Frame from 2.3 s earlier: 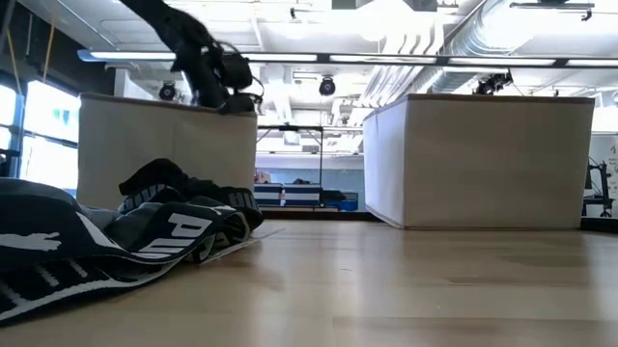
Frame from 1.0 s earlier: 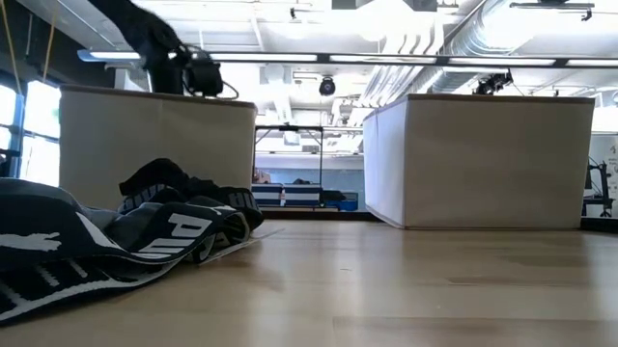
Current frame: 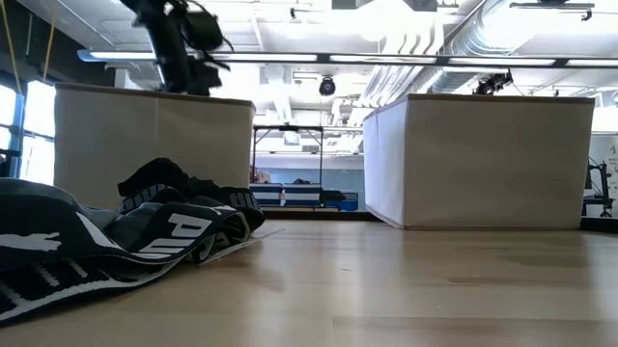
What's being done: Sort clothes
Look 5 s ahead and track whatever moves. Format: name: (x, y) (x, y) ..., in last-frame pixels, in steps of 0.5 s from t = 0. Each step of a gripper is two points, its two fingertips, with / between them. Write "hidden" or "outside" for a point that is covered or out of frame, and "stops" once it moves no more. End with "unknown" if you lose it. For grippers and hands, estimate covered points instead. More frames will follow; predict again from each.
robot's left gripper: (188, 129)/(199, 128) (170, 119)/(179, 119) (214, 48)/(217, 35) (189, 54)/(190, 48) (187, 119)/(190, 120) (167, 130)/(167, 131) (164, 104)/(163, 104) (163, 141)/(163, 141) (178, 80)/(173, 84) outside (137, 54)/(134, 54)
robot's right gripper: outside outside outside outside outside outside outside outside/(451, 3) outside outside outside

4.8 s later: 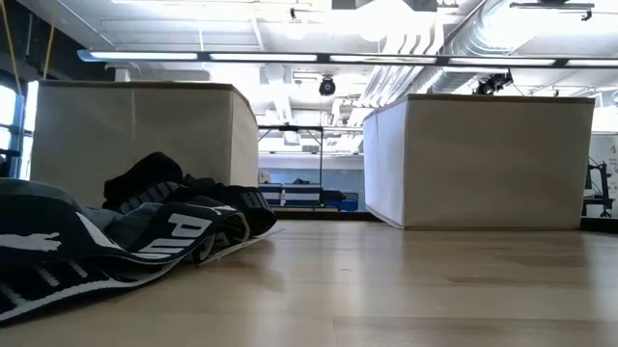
black Puma underwear: (187, 199) (187, 199) (226, 205) (275, 183) (269, 188) (320, 150) (437, 12) (467, 40) hidden hidden hidden
robot's left gripper: outside (167, 130)/(173, 131) (211, 243)/(221, 245) (280, 155)/(280, 155) (296, 131)/(296, 131) (271, 101)/(271, 92) (236, 36)/(235, 21) (235, 61)/(235, 50) (242, 75)/(243, 67) outside (72, 144)/(26, 127)
robot's right gripper: outside outside (406, 80)/(415, 93) (332, 100)/(335, 116) (292, 199)/(296, 200) (343, 132)/(344, 133) outside (475, 45)/(476, 44) (467, 149)/(478, 149) (464, 83)/(480, 83) (435, 173)/(451, 174)

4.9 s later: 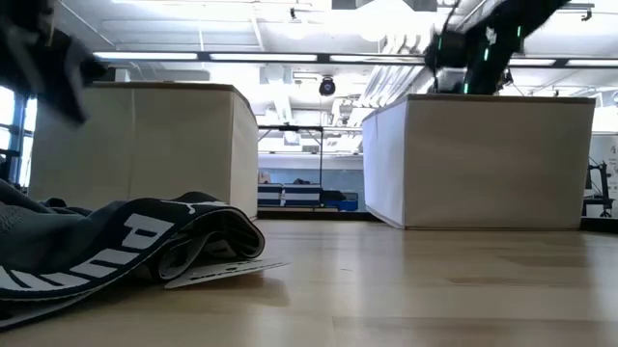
grey Puma underwear with white lettering: (108, 251) (108, 251) (170, 172) (232, 94) (192, 46) (214, 41) hidden hidden hidden hidden hidden
robot's left gripper: (90, 109)/(49, 88) (63, 226)/(12, 232) (127, 248)/(125, 249) outside outside outside (220, 43)/(220, 43) (166, 191)/(166, 191) (202, 88)/(207, 85) outside outside
robot's right gripper: (436, 152)/(452, 153) (428, 126)/(443, 127) outside outside outside/(401, 20) outside/(398, 19) outside/(397, 25) outside/(397, 25) outside/(397, 24) outside (432, 42)/(432, 41)

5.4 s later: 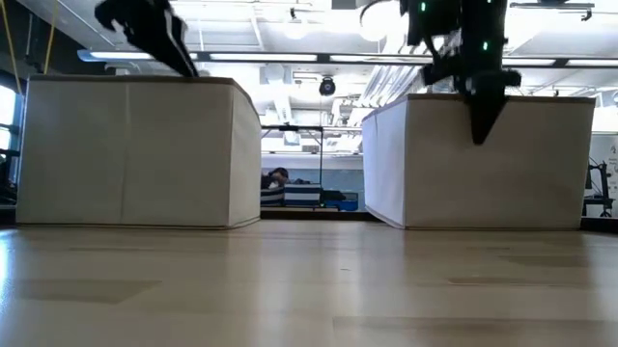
beige fabric bin with seam: (139, 152) (180, 154) (206, 152) (217, 150) (214, 153) (216, 153) stops
plain beige fabric bin: (479, 162) (461, 158) (452, 156) (450, 155) (452, 155) (452, 155) (452, 155) (450, 155) (447, 154) stops
robot's left gripper: (198, 72)/(192, 72) (226, 141)/(225, 141) (304, 105)/(304, 105) (323, 98)/(321, 103) (312, 37)/(313, 45) (230, 94)/(230, 98) (261, 121)/(261, 121) (282, 82)/(282, 82) (316, 92)/(316, 92) (313, 2)/outside (193, 87)/(194, 87)
robot's right gripper: (475, 139)/(470, 136) (432, 144)/(431, 144) (377, 124)/(377, 124) (371, 120)/(368, 118) (391, 85)/(389, 83) (388, 80)/(388, 82) (394, 84)/(392, 88) (412, 96)/(411, 96) (399, 96)/(398, 96) (396, 49)/(393, 53) (456, 64)/(462, 61)

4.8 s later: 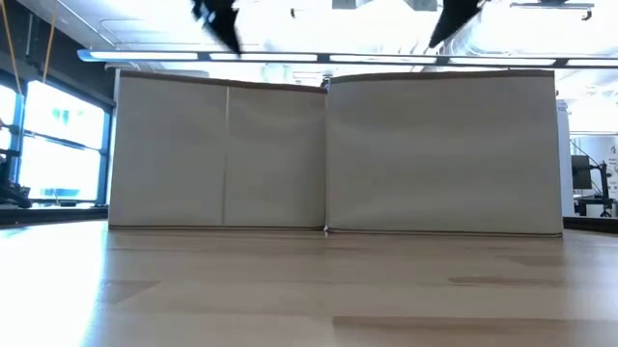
beige fabric bin with seam: (219, 153) (219, 153) (232, 152) (244, 150) (220, 150) (196, 151) (191, 151) stops
plain beige fabric bin: (443, 153) (443, 153) (452, 153) (458, 153) (439, 153) (421, 153) (417, 153) (415, 154) (406, 155) stops
robot's left gripper: (245, 50)/(247, 51) (132, 108)/(133, 108) (179, 148)/(179, 148) (226, 140)/(226, 140) (204, 66)/(204, 66) outside outside (179, 114)/(179, 114) (211, 70)/(211, 70) outside (189, 26)/(189, 26)
robot's right gripper: (429, 45)/(430, 43) (469, 73)/(479, 69) (527, 111)/(536, 101) (505, 125)/(516, 119) (441, 141)/(453, 138) (468, 54)/(474, 57) outside (438, 134)/(438, 134) (402, 107)/(402, 107) (518, 34)/(518, 34) (524, 42)/(524, 42)

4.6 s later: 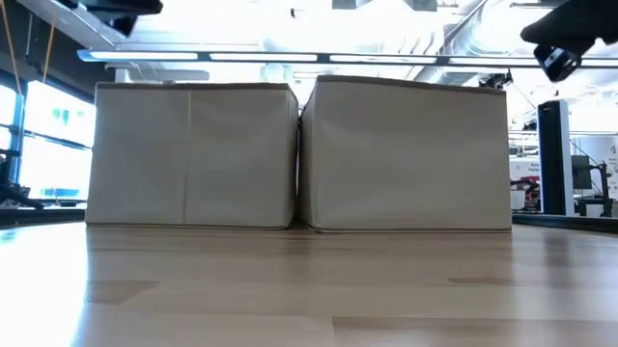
robot's left gripper: (164, 4)/(164, 4) (190, 41)/(190, 41) (172, 46)/(172, 46) (150, 34)/(150, 34) (111, 54)/(111, 54) (172, 79)/(172, 79) (189, 97)/(189, 97) (181, 100)/(181, 100) stops
robot's right gripper: (521, 33)/(521, 33) (525, 37)/(525, 37) (511, 74)/(511, 74) (505, 77)/(505, 77) (505, 77)/(505, 77) (500, 79)/(500, 79) (495, 81)/(495, 81) (496, 81)/(495, 81) (499, 80)/(499, 80) stops

